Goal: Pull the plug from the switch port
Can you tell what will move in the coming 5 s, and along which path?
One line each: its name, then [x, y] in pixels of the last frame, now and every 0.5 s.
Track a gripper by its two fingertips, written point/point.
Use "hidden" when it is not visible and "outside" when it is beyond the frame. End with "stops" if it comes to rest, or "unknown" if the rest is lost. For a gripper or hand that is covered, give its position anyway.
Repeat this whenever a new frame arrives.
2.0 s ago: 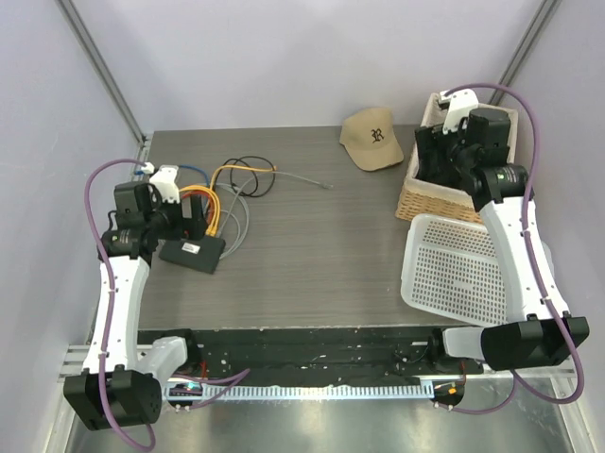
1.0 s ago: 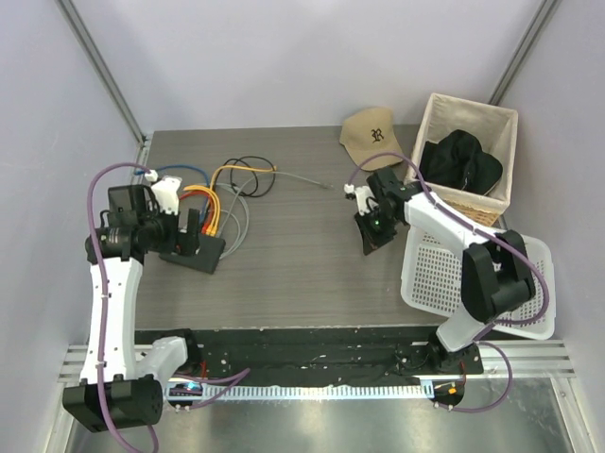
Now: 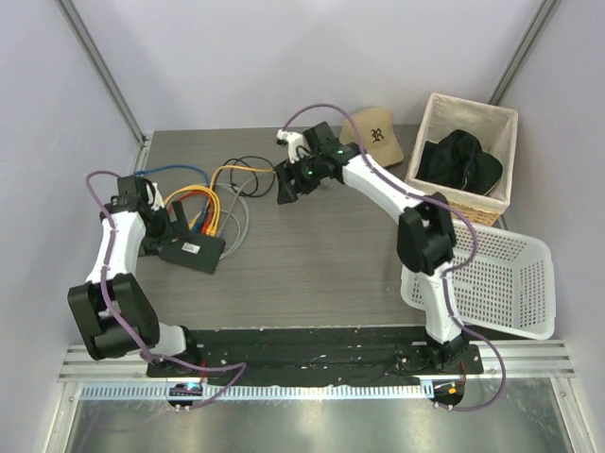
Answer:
black network switch with attached cables: [193, 251] [194, 248] [195, 245] [195, 242] [194, 242] [190, 245] [180, 252] [182, 249] [186, 249] [202, 237] [233, 223]
coiled grey ethernet cable: [223, 221] [223, 221] [219, 224] [211, 229] [210, 230] [209, 231] [211, 236] [211, 237] [216, 239] [230, 237] [237, 230]
robot's left gripper: [159, 252]/[190, 240] [162, 255]/[188, 240] [162, 254]/[185, 239] [167, 251]/[184, 232] [167, 250]/[180, 229] [166, 256]/[176, 234] [170, 262]/[177, 244] [173, 255]/[174, 247] [175, 256]/[176, 248] [192, 240]/[194, 234] [224, 228]/[228, 225]
robot's right gripper: [277, 203]/[290, 193] [248, 223]/[258, 213] [247, 225]/[253, 219] [236, 246]/[241, 240] [219, 236]/[227, 227] [209, 252]/[216, 247] [200, 263]/[205, 260] [205, 266]/[211, 263] [218, 273]/[224, 265] [243, 237]/[250, 229] [291, 195]/[301, 187]

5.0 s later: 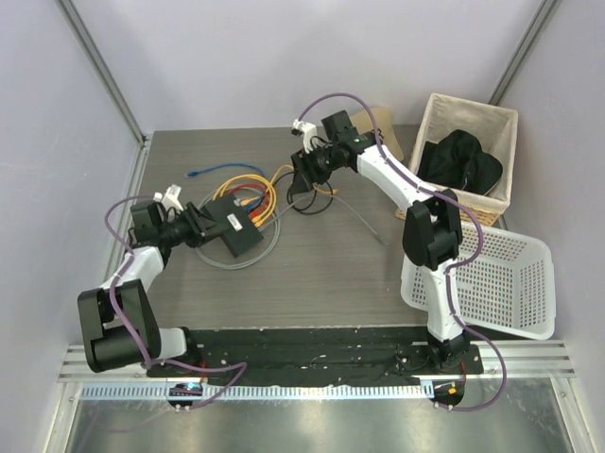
black network switch with attached cables: [233, 225] [221, 166] [213, 134] [241, 155] [294, 247] [290, 273] [284, 278] [281, 280] [281, 280] [283, 278] [290, 266]
coiled grey ethernet cable: [237, 230] [234, 216] [218, 190] [215, 180] [238, 181] [255, 179] [257, 177] [257, 176] [257, 176] [257, 175] [255, 171]
robot's left gripper: [223, 230]/[227, 226] [212, 161]/[217, 160] [206, 116]/[213, 119] [250, 135]/[257, 144] [303, 247]/[303, 258] [302, 270]/[301, 279] [277, 261]/[279, 294] [232, 239]/[256, 266] [244, 255]/[247, 256] [248, 264]/[249, 265] [256, 271]/[257, 272]
robot's right gripper: [290, 193]/[299, 186] [298, 199]/[308, 191] [290, 137]/[302, 126] [319, 129]/[333, 121] [341, 142]/[355, 136] [341, 148]/[356, 143] [339, 170]/[353, 167] [315, 244]/[326, 234] [318, 285]/[319, 282] [315, 305]/[316, 303] [315, 289]/[315, 288]

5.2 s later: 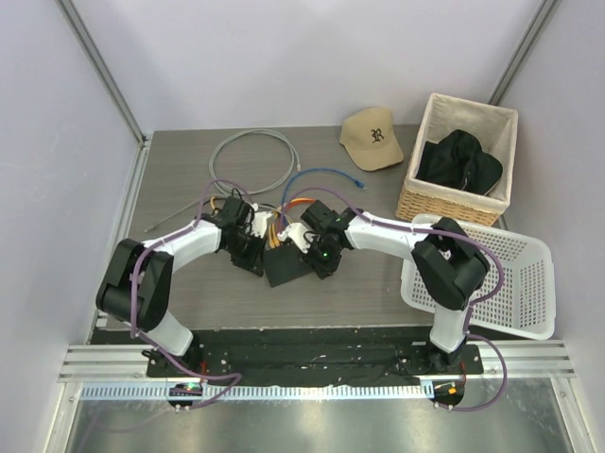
black network switch with attached cables: [292, 262] [292, 260] [295, 259] [306, 251] [307, 249] [306, 248] [306, 246] [312, 248] [321, 254] stops
coiled grey ethernet cable: [254, 170] [254, 168] [252, 170] [239, 178] [237, 178] [236, 178] [235, 179] [223, 200] [205, 237] stops
robot's left gripper: [260, 272]/[261, 273] [260, 247]/[260, 247] [273, 254]/[273, 254] [284, 259]/[284, 259] [291, 252]/[291, 252] [282, 235]/[282, 235] [285, 247]/[285, 247] [299, 259]/[300, 259] [296, 255]/[304, 261] [267, 206]/[284, 212] [280, 226]/[292, 228]
robot's right gripper: [320, 277]/[320, 276] [323, 272]/[324, 271] [328, 268]/[328, 267] [332, 250]/[333, 248] [332, 238]/[334, 236] [336, 232]/[336, 232] [333, 231]/[333, 231] [328, 226]/[328, 226] [329, 219]/[336, 216] [312, 181]/[322, 170] [313, 212]/[313, 212]

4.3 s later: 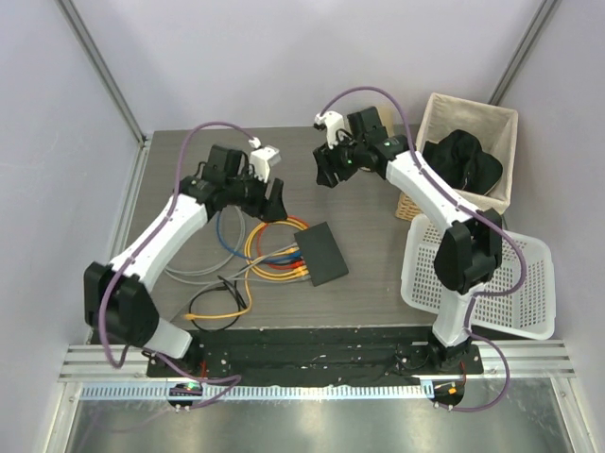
robot's left gripper: [271, 207]/[287, 216] [279, 221]/[291, 224] [280, 231]/[292, 232] [281, 243]/[291, 243] [288, 242]/[296, 242] [291, 243]/[297, 242] [295, 244]/[298, 244] [299, 243]/[299, 243] stops
robot's right gripper: [317, 182]/[329, 172] [310, 204]/[313, 200] [320, 238]/[320, 238] [320, 261]/[320, 261] [319, 262]/[319, 262] [319, 262]/[319, 262] [319, 262]/[319, 262] [320, 262]/[320, 262] [321, 240]/[321, 240] [316, 238]/[316, 238] [315, 243]/[315, 243]

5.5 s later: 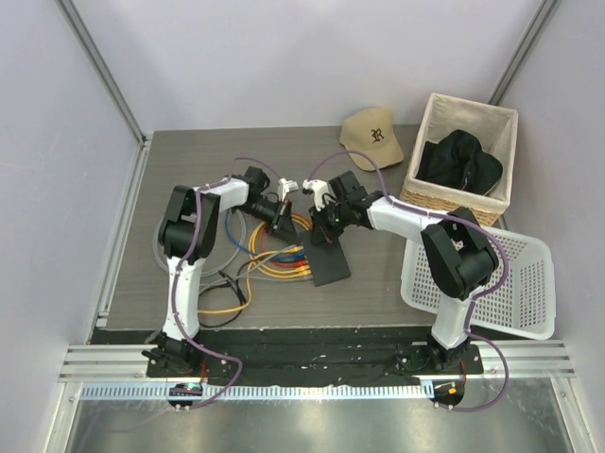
robot's left gripper: [300, 244]/[300, 244] [301, 245]/[301, 245] [299, 249]/[299, 249] [298, 250]/[298, 250] [291, 256]/[291, 256] [281, 254]/[281, 254] [257, 191]/[257, 191] [226, 188]/[234, 189] [158, 225]/[188, 227] [138, 237]/[167, 240] [152, 228]/[155, 229]
robot's right gripper: [314, 242]/[314, 242] [315, 243]/[315, 243] [313, 242]/[313, 242] [314, 241]/[314, 241] [313, 241]/[313, 241] [313, 240]/[313, 240] [316, 237]/[316, 237] [324, 237]/[324, 237] [329, 239]/[329, 239] stops

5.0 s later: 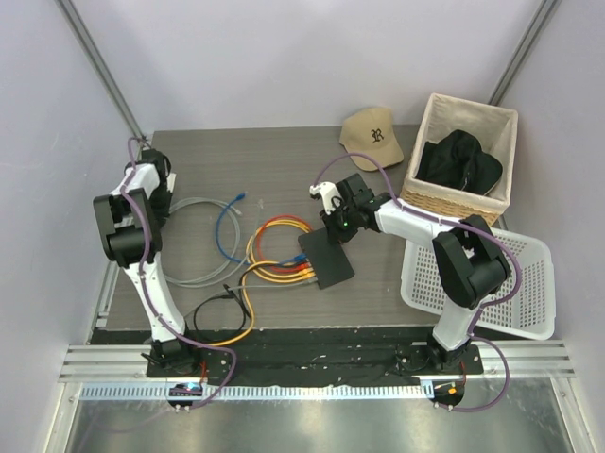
coiled grey ethernet cable: [198, 243] [193, 214] [205, 197] stops
robot's left gripper: [152, 229]/[157, 230] [146, 201]/[147, 201] [162, 160]/[179, 170] [218, 152]/[240, 160] [282, 244]/[295, 250] [294, 249]/[305, 251] [300, 254]/[306, 255] [300, 256]/[305, 257] [304, 257]/[306, 257] stops
robot's right gripper: [330, 241]/[330, 241] [331, 241]/[331, 241] [332, 240]/[332, 240] [339, 234]/[347, 227] [333, 248]/[336, 246] [335, 253]/[336, 253] stops

